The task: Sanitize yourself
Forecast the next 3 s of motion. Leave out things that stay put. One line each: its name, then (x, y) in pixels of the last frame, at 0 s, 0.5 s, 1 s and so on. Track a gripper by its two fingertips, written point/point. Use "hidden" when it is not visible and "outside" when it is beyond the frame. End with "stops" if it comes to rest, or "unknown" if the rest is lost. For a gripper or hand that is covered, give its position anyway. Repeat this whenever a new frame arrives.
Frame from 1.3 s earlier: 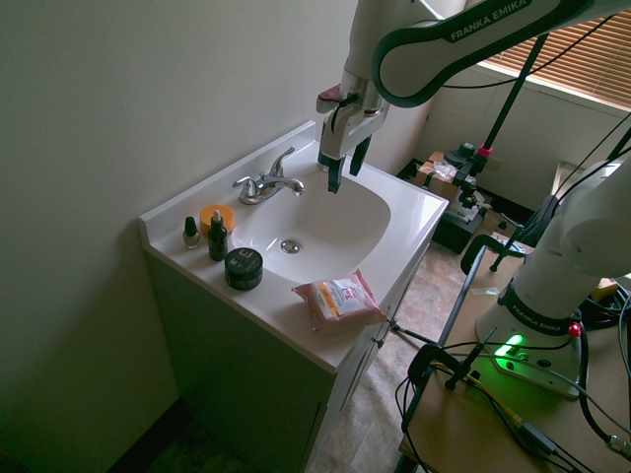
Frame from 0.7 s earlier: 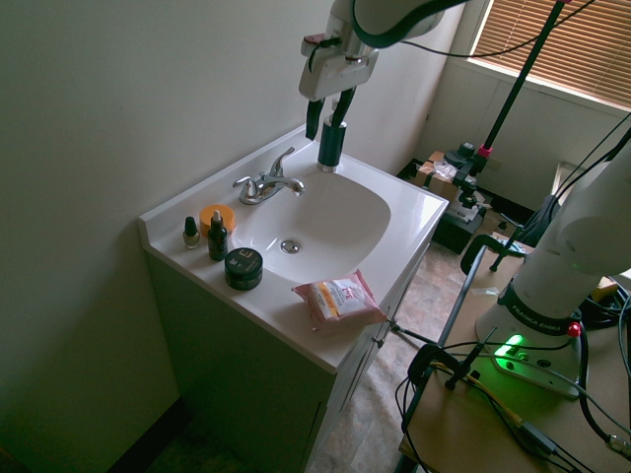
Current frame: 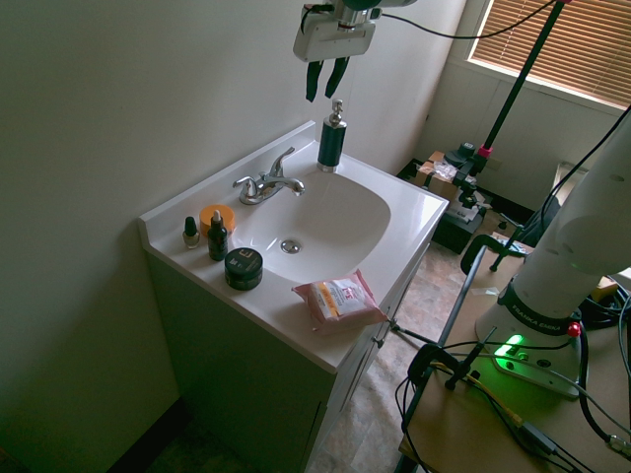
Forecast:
robot gripper: (310, 101)/(328, 97) (324, 94)/(331, 94) (336, 96)/(339, 96) (339, 103)/(341, 103) (337, 107)/(340, 106) (335, 109)/(338, 108) (332, 112)/(336, 111)

